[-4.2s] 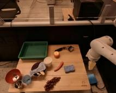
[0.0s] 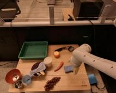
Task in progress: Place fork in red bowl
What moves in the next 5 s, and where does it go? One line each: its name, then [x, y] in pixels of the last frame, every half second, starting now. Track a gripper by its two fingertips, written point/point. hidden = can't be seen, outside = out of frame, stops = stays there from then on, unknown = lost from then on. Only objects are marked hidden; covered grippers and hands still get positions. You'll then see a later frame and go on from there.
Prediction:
robot's right gripper: [74, 73]/[67, 61] [66, 72]/[57, 59] [53, 74]/[44, 61] [40, 78]/[32, 67] [41, 77]/[32, 67] [38, 72]/[35, 68] [35, 71]/[34, 70] [35, 71]/[32, 67] [28, 70]/[21, 60] [23, 71]/[20, 59] [20, 73]/[18, 60]

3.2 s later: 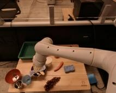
metal fork: [17, 81] [17, 81] [17, 81] [17, 81] [17, 81] [17, 81] [18, 81] [18, 80] [19, 79] [18, 77] [16, 74]
metal cup: [19, 84] [19, 84] [19, 84] [19, 84] [19, 84] [19, 84] [19, 84] [19, 84] [19, 83] [20, 82] [20, 82]
robot's right gripper: [35, 71]/[34, 70] [33, 71]/[28, 65] [26, 70]/[21, 58] [22, 72]/[20, 60] [19, 73]/[18, 61] [15, 75]/[13, 63] [12, 76]/[10, 65] [13, 73]/[12, 70] [13, 71]/[13, 70] [11, 69]/[11, 69] [9, 69]/[9, 68]

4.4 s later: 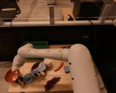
metal fork: [18, 78] [17, 75] [15, 72] [12, 68] [12, 70] [13, 71] [14, 73] [14, 76] [15, 77] [16, 78] [17, 80]
robot's right gripper: [12, 70]/[12, 69] [9, 69]/[9, 68] [8, 67]/[7, 66] [4, 63]/[3, 62] [3, 62]/[2, 61] [5, 64]/[4, 63] [7, 67]/[6, 66] [8, 72]/[5, 64] [10, 74]/[7, 62] [11, 74]/[7, 61] [12, 73]/[6, 61]

